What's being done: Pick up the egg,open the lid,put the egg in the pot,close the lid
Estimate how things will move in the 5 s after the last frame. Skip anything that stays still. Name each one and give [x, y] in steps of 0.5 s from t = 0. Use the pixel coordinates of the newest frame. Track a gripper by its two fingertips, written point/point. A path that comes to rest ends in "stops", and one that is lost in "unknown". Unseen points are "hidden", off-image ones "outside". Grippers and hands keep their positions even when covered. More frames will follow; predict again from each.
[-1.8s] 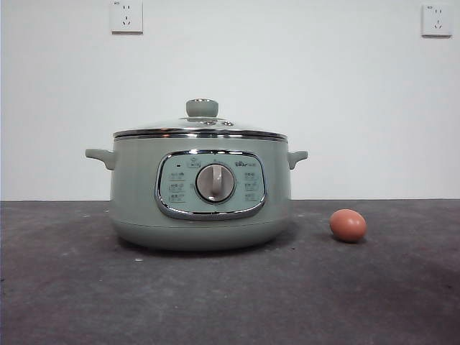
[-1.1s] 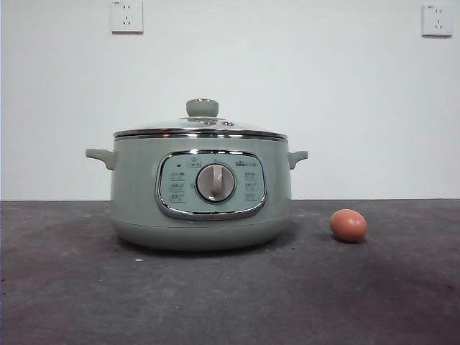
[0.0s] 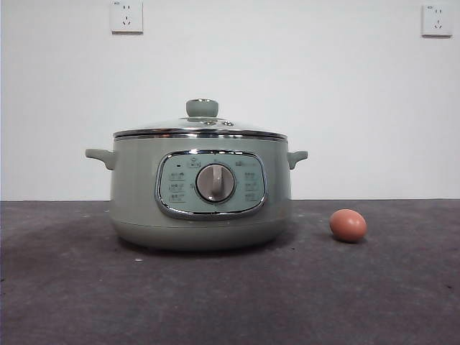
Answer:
glass pot lid: [201, 125] [201, 125] [201, 125] [201, 125] [201, 125] [201, 125] [201, 125] [201, 125] [199, 121] [172, 57] hidden
left gripper: outside outside outside outside outside [174, 89]/[216, 72] [184, 116]/[220, 107] [188, 116]/[217, 110] [187, 111]/[215, 105] outside outside
right gripper: outside outside outside outside outside outside outside outside outside [372, 73]/[431, 101] [355, 123]/[413, 143]

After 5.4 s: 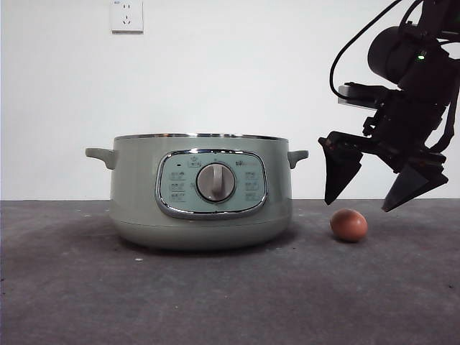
glass pot lid: hidden hidden hidden hidden hidden hidden hidden hidden [139, 1] [161, 37] [183, 82]
brown egg: [348, 226] [348, 225] [353, 196] [262, 94] hidden hidden hidden hidden hidden hidden hidden
left gripper: outside outside outside outside outside outside outside outside outside [160, 30]/[189, 24] [171, 63]/[200, 58]
right gripper: [328, 204]/[384, 211] [329, 232]/[371, 232] [336, 198]/[368, 197] [248, 93]/[277, 98] [199, 133]/[229, 139] [193, 194]/[229, 198] [196, 155]/[243, 163] [212, 64]/[264, 73] outside outside outside

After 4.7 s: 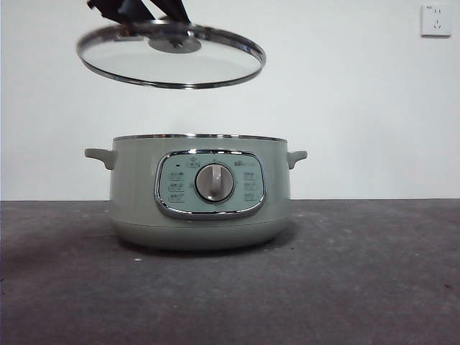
glass pot lid: [171, 54] [188, 94] [199, 119] [201, 125] stops
left gripper: [160, 30]/[189, 24] [176, 78]/[205, 73] [187, 109]/[216, 104] [190, 116]/[217, 111] [188, 116]/[215, 111] [182, 115]/[214, 105] outside outside outside outside outside

